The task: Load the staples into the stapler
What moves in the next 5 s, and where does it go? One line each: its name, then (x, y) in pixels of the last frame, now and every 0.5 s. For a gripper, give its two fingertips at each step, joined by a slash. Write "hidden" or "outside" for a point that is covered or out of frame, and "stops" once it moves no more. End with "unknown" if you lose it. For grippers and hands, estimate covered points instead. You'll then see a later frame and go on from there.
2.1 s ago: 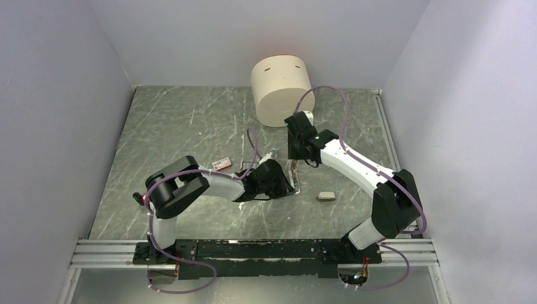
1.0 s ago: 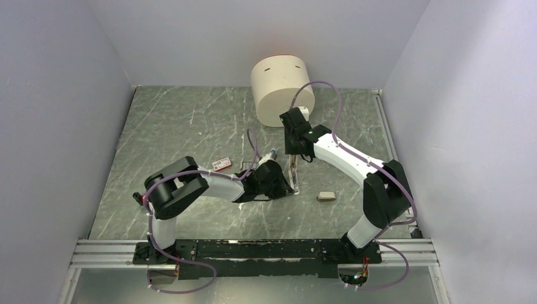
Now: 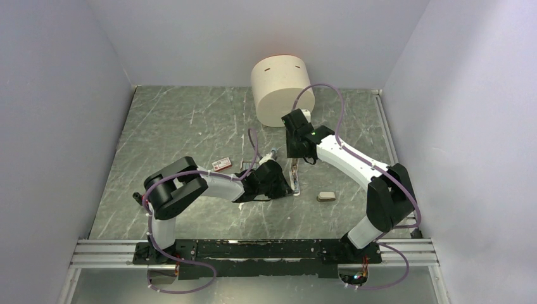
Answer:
white stapler: (294, 175) (294, 181) (294, 181) (294, 181) (294, 181) (289, 182) (286, 183) (285, 182) (289, 179) stops
robot's left gripper: (290, 194)/(293, 193) (290, 194)/(293, 193) (284, 195)/(287, 194) (276, 194)/(282, 192) (275, 193)/(287, 190) (281, 195)/(288, 193) (278, 198)/(286, 194) (284, 197)/(286, 196) (288, 197)/(289, 197) stops
robot's right gripper: (292, 154)/(300, 153) (292, 155)/(300, 154) (296, 175)/(310, 174) (294, 189)/(307, 188) (296, 189)/(302, 188) (291, 187)/(297, 188) (289, 189)/(295, 189) (287, 189)/(293, 189) (298, 169)/(304, 170) (294, 152)/(299, 152) (288, 151)/(294, 151)

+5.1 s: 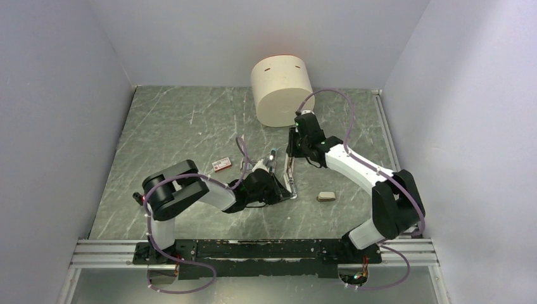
robot's left gripper: (289, 198)/(292, 197) (286, 200)/(288, 199) (282, 199)/(286, 198) (277, 198)/(286, 196) (284, 183)/(296, 179) (284, 187)/(290, 185) (279, 192)/(286, 190) (288, 182)/(292, 181) stops
robot's right gripper: (288, 151)/(294, 151) (286, 154)/(292, 154) (286, 161)/(293, 160) (288, 166)/(294, 166) (289, 169)/(295, 169) (289, 169)/(295, 169) (287, 162)/(293, 162) (287, 162)/(293, 162) (287, 165)/(293, 165) (289, 164)/(295, 164) (289, 148)/(294, 148)

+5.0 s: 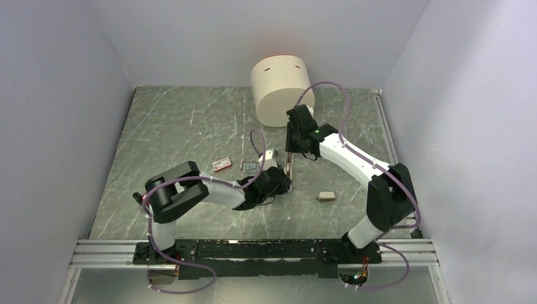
small beige stapler: (326, 197) (326, 197) (326, 197) (326, 197) (326, 197) (326, 197) (326, 197) (324, 194) (317, 191) (308, 192) (306, 193)
robot's left gripper: (287, 183)/(291, 182) (286, 183)/(290, 183) (285, 184)/(291, 184) (283, 184)/(295, 184) (278, 184)/(294, 184) (275, 173)/(291, 174) (274, 173)/(291, 177) (284, 183)/(299, 187) (293, 198)/(302, 198) (297, 200)/(304, 199) (301, 201)/(301, 201)
robot's right gripper: (289, 148)/(294, 148) (289, 152)/(297, 152) (290, 156)/(300, 156) (289, 159)/(300, 159) (291, 151)/(305, 152) (323, 165)/(336, 171) (324, 190)/(334, 199) (322, 194)/(325, 197) (314, 187)/(318, 189) (306, 191)/(309, 193) (305, 195)/(308, 197)

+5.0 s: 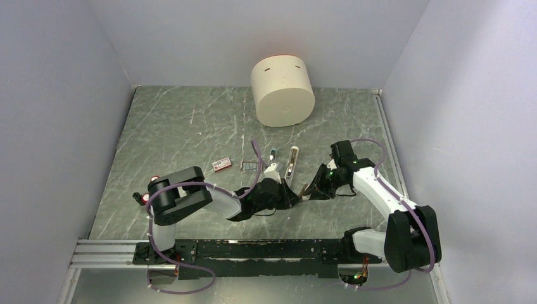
robot's left gripper: (301, 201)/(301, 201) (300, 200)/(301, 200) (299, 203)/(300, 203) (300, 205)/(301, 204) (297, 206)/(301, 205) (288, 202)/(295, 201) (266, 167)/(276, 167) (207, 144)/(226, 141) (194, 149)/(215, 144) (194, 153)/(215, 148) (199, 154)/(219, 150)
robot's right gripper: (305, 195)/(309, 197) (313, 187)/(316, 190) (318, 182)/(321, 185) (317, 175)/(327, 183) (308, 177)/(322, 184) (306, 180)/(322, 185) (303, 174)/(315, 176) (261, 163)/(270, 162) (250, 150)/(253, 150) (256, 157)/(258, 156) (255, 169)/(258, 168)

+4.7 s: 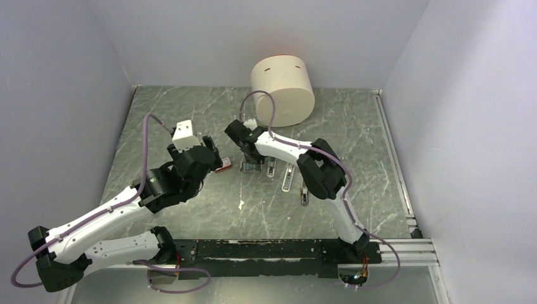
robot's right gripper: (257, 161)/(259, 160) (254, 171)/(258, 170) (245, 170)/(253, 166) (247, 177)/(254, 173) (247, 176)/(253, 173) (245, 175)/(250, 172) (245, 174)/(250, 172) (246, 177)/(250, 174) (246, 176)/(249, 174) (250, 175)/(253, 174) (264, 200)/(267, 198)

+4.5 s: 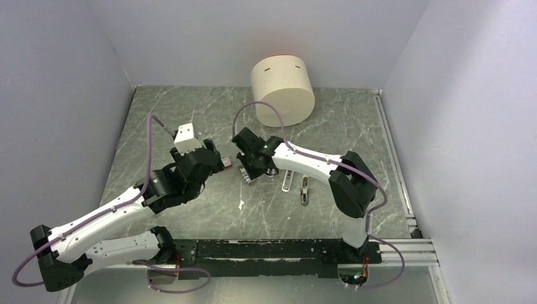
robot's right gripper: (251, 177)/(254, 175) (264, 200)/(266, 198) (264, 203)/(267, 200) (261, 200)/(270, 195) (262, 195)/(270, 194) (265, 200)/(273, 199) (266, 205)/(275, 203) (265, 208)/(277, 205) (268, 212)/(276, 209) (270, 212)/(278, 210) (266, 208)/(272, 206)

